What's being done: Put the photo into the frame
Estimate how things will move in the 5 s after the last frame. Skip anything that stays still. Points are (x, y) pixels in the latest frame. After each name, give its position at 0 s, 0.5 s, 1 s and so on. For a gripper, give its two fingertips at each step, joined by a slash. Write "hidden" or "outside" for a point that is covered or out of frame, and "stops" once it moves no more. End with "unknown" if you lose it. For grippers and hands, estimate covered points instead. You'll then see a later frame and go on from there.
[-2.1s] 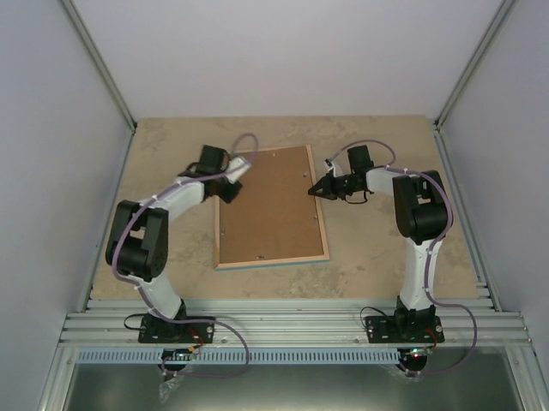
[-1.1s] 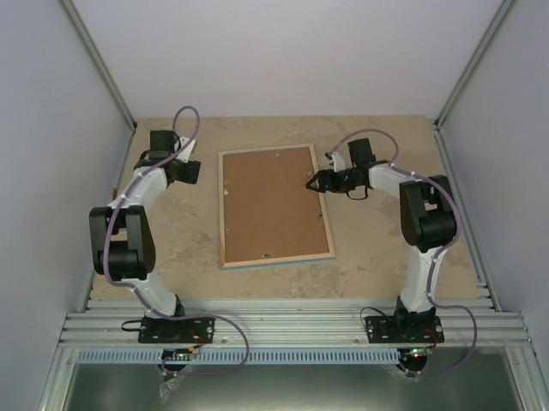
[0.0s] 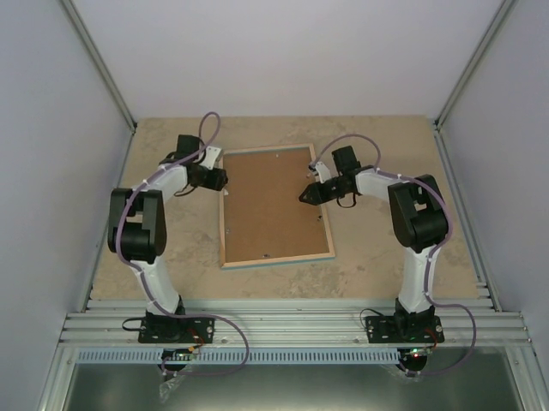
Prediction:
robot's left gripper: (211, 177)/(227, 181) (215, 180)/(230, 184) (218, 178)/(226, 180) (218, 180)/(228, 183) (222, 182)/(229, 184) (216, 179)/(233, 186) (201, 181)/(226, 197) (205, 219)/(227, 230) (208, 225)/(228, 234) (210, 229)/(225, 237) (215, 231)/(221, 233)
robot's right gripper: (300, 199)/(307, 197) (301, 200)/(308, 197) (302, 200)/(308, 197) (302, 201)/(308, 198) (301, 202)/(307, 198) (299, 199)/(304, 193) (295, 208)/(298, 199) (273, 233)/(274, 227) (241, 245)/(242, 241) stops

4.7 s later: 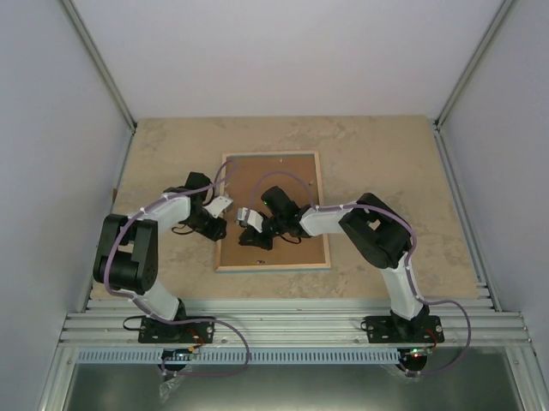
blue wooden picture frame with flower photo: (273, 210) (272, 209) (272, 209) (284, 218) (287, 224) (287, 224) (288, 227) stops
robot's left gripper: (215, 231)/(223, 236) (215, 230)/(223, 233) (215, 215)/(225, 217) (229, 218)/(234, 219) (234, 220)/(239, 221) (234, 219)/(238, 220) (234, 219)/(239, 220) (236, 222)/(244, 223) (240, 213)/(245, 214) stops
robot's right gripper: (242, 243)/(242, 240) (243, 243)/(244, 239) (255, 247)/(255, 242) (250, 238)/(251, 229) (236, 240)/(237, 231) (235, 231)/(235, 229) (247, 233)/(249, 224) (271, 200)/(274, 190) (265, 196)/(269, 188) (258, 196)/(260, 189) (257, 192)/(258, 191)

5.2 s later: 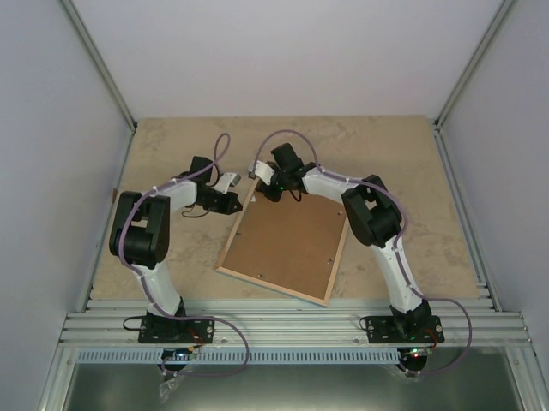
robot's left gripper: (242, 210)/(242, 210) (241, 214)/(248, 215) (238, 203)/(248, 205) (237, 205)/(246, 207) (236, 200)/(239, 200) (235, 197)/(244, 199) (246, 196)/(258, 199) (252, 200)/(258, 201) (252, 198)/(256, 199) stops
robot's right gripper: (258, 189)/(259, 189) (265, 193)/(269, 186) (312, 175)/(325, 164) (316, 179)/(328, 171) (322, 180)/(332, 172) (328, 182)/(337, 173) (329, 183)/(340, 174) (333, 184)/(339, 178) (337, 180)/(340, 177) (336, 181)/(340, 176) (331, 178)/(335, 175)

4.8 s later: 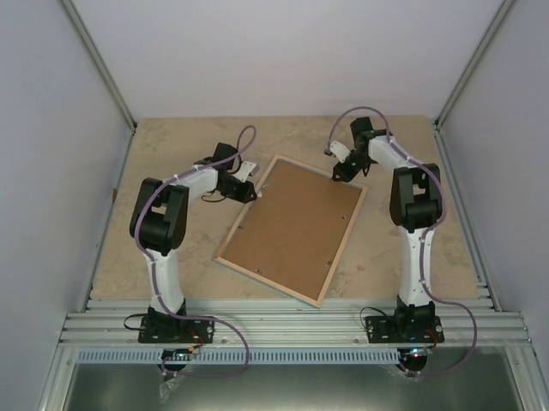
blue wooden picture frame with flower photo: (294, 227) (291, 221) (288, 220) (286, 219) (284, 218) (283, 217) (282, 217) (283, 212) (284, 206) stops
robot's left gripper: (251, 197)/(255, 198) (244, 198)/(252, 200) (230, 204)/(242, 205) stops
robot's right gripper: (333, 180)/(337, 176) (323, 171)/(329, 167) (331, 172)/(346, 162) (332, 200)/(351, 198) (329, 197)/(345, 197) (327, 196)/(343, 194) (331, 199)/(341, 196) (331, 197)/(340, 194) (327, 175)/(344, 165) (327, 221)/(345, 215) (326, 221)/(340, 214)

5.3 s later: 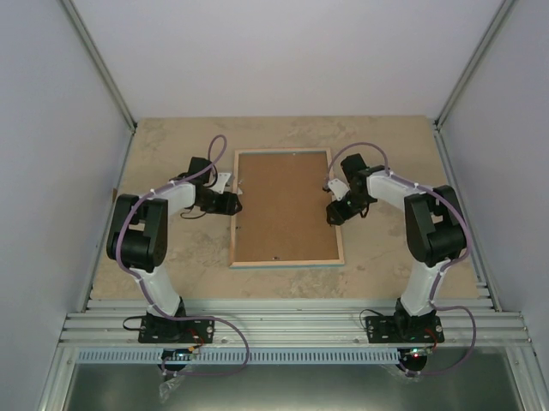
blue wooden picture frame with flower photo: (285, 206) (286, 209) (285, 210) (283, 198) stops
robot's left gripper: (228, 207)/(241, 209) (228, 206)/(241, 207) (224, 194)/(239, 198) (259, 197)/(271, 220) (287, 233)/(289, 259) (299, 243)/(297, 266) (306, 245)/(303, 262) (304, 243)/(302, 260) (284, 199)/(287, 230) (263, 236)/(253, 260) (270, 249)/(262, 259)
robot's right gripper: (330, 222)/(342, 215) (336, 219)/(342, 214) (336, 205)/(340, 203) (331, 189)/(335, 188) (331, 188)/(334, 187) stops

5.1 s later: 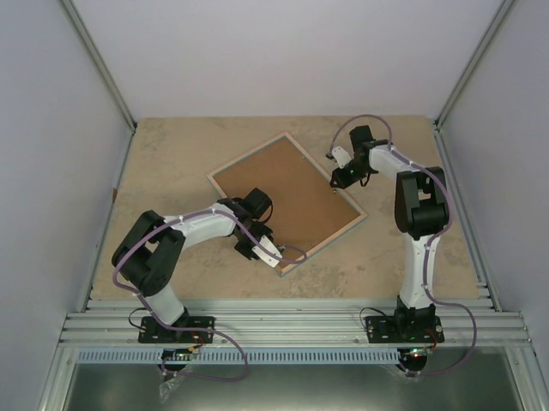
blue wooden picture frame with flower photo: (286, 198) (280, 193) (276, 178) (283, 178) (283, 177) (281, 173) (282, 164) (293, 152) (292, 168) (290, 188) (293, 194)
robot's left gripper: (270, 250)/(264, 257) (271, 245)/(268, 250) (280, 221)/(278, 226) (280, 221)/(277, 225) (282, 219)/(280, 224) (284, 206)/(280, 216) (248, 74)/(273, 104) (217, 56)/(252, 70) (217, 104)/(250, 114) (218, 143)/(248, 149) (226, 160)/(251, 165)
robot's right gripper: (332, 185)/(335, 183) (337, 177)/(351, 166) (351, 178)/(368, 148) (335, 228)/(337, 194) (311, 230)/(307, 210) (306, 218)/(305, 211) (305, 187)/(307, 178) (339, 159)/(343, 154) (360, 189)/(362, 191) (357, 207)/(358, 210) (361, 209)/(368, 218)

